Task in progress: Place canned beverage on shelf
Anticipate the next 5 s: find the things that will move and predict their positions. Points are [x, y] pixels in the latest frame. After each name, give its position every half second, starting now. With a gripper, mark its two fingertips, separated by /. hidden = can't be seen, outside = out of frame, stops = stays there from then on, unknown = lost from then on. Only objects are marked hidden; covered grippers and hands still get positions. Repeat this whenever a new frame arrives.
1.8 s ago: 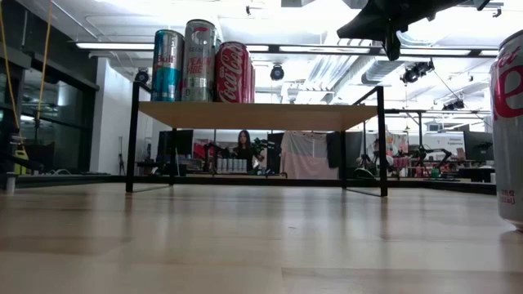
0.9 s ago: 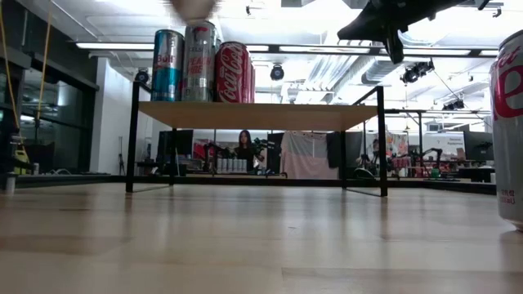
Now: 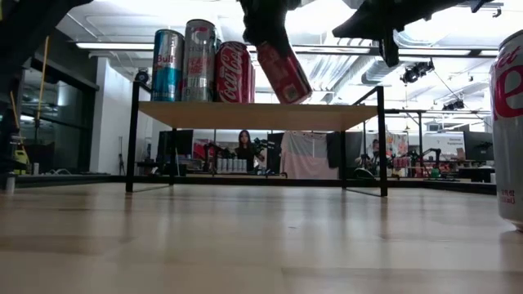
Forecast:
red Coca-Cola can: [284, 70] [280, 72] [280, 72] [279, 35] [279, 24] [284, 23] [290, 21] [296, 20] [314, 28] [325, 42] [305, 69]
robot's left gripper: [276, 53]/[282, 47] [275, 55]/[278, 49] [275, 55]/[277, 49] [271, 19]/[275, 11] [270, 8]/outside [273, 5]/outside [275, 3]/outside [275, 3]/outside outside outside outside
robot's right gripper: [333, 34]/[333, 34] [305, 52]/[305, 52] [302, 68]/[302, 68] outside outside/[315, 6] [289, 13]/[289, 23] [280, 25]/[281, 31] [282, 25]/[282, 30] [337, 39]/[338, 46] [308, 34]/[319, 52] [288, 73]/[307, 82]

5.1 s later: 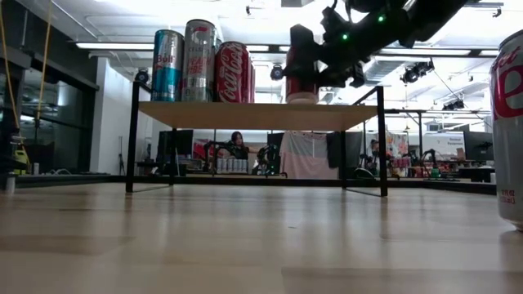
robot's right gripper: [286, 73]/[306, 83] [282, 78]/[308, 89] [297, 62]/[320, 75] [325, 32]/[334, 55] [324, 32]/[322, 55] [315, 53]/[307, 74] [309, 59]/[304, 79] [291, 69]/[303, 81] [287, 71]/[307, 80] stops

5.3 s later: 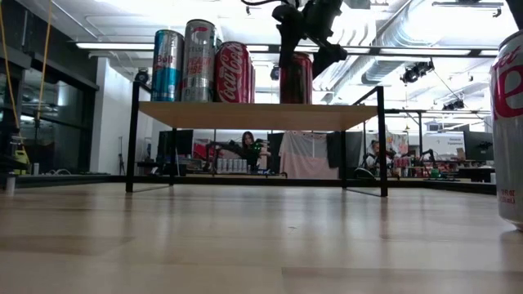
robot's right gripper: [284, 69]/[308, 83] [298, 48]/[311, 64] [305, 29]/[303, 43] [306, 52]/[293, 62] [307, 63]/[292, 72] [295, 65]/[299, 75] [293, 69]/[313, 75] [291, 68]/[312, 75] [290, 66]/[309, 74] [286, 65]/[310, 75] [287, 39]/[299, 50]

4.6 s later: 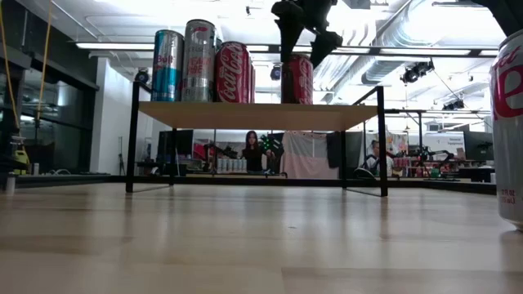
robot's right gripper: [285, 64]/[309, 74] [286, 37]/[298, 48] [296, 34]/[294, 49] [303, 48]/[293, 61] [300, 70]/[290, 80] [287, 74]/[299, 85] [280, 72]/[299, 84] [276, 71]/[294, 83] [281, 74]/[300, 85] [282, 62]/[301, 73] [288, 26]/[303, 41]

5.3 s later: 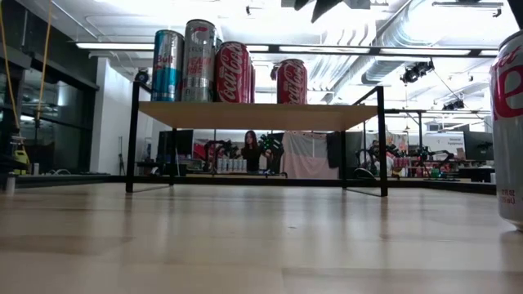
red Coca-Cola can: [292, 84] [292, 84] [292, 84] [292, 84] [291, 84] [289, 85] [284, 86] [281, 87] [279, 87] [271, 88] [269, 88]
robot's right gripper: [296, 12]/[310, 24] [333, 21]/[346, 31] [320, 45]/[334, 66] [316, 52]/[316, 53] [301, 94]/[301, 94] [302, 94]/[302, 94] [294, 86]/[294, 86] [293, 84]/[293, 84] [298, 89]/[298, 89] [286, 93]/[286, 93] [285, 93]/[285, 93]

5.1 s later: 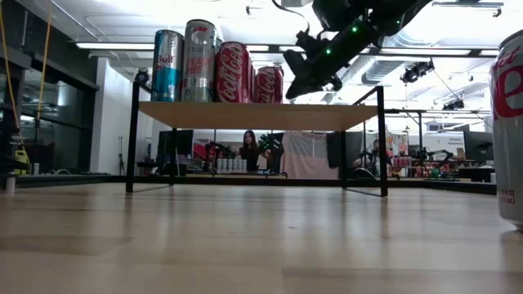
red Coca-Cola can: [269, 88] [263, 88] [254, 89] [251, 89] [250, 89] [247, 88] stops
robot's right gripper: [287, 96]/[287, 96] [281, 85]/[281, 85] [268, 87]/[268, 87] [274, 85]/[274, 85] [269, 90]/[269, 90] [257, 95]/[257, 95] [250, 90]/[250, 90] [256, 87]/[256, 87] [292, 50]/[292, 50] outside outside

